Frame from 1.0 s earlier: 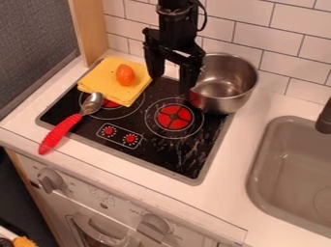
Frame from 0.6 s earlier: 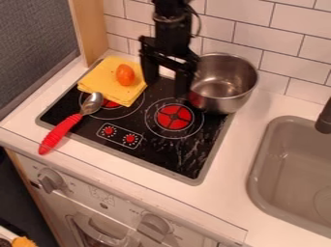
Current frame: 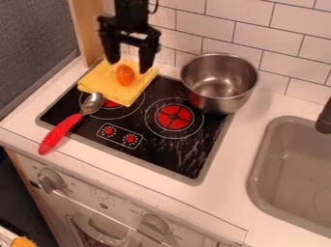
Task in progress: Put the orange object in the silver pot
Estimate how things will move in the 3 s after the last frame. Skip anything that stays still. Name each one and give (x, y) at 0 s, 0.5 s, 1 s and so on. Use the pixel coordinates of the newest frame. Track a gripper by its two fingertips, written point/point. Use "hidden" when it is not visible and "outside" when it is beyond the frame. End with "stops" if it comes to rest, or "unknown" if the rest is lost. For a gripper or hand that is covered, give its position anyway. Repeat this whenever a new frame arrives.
orange egg-shaped toy: (125, 75) (126, 75) (127, 75) (141, 78) (166, 83) (190, 87) (205, 90)
black robot gripper: (113, 63)/(143, 73) (110, 75)/(141, 83) (113, 82)/(138, 88) (129, 77)/(151, 84) (153, 66)/(178, 76) (177, 55)/(205, 69) (192, 48)/(221, 64)

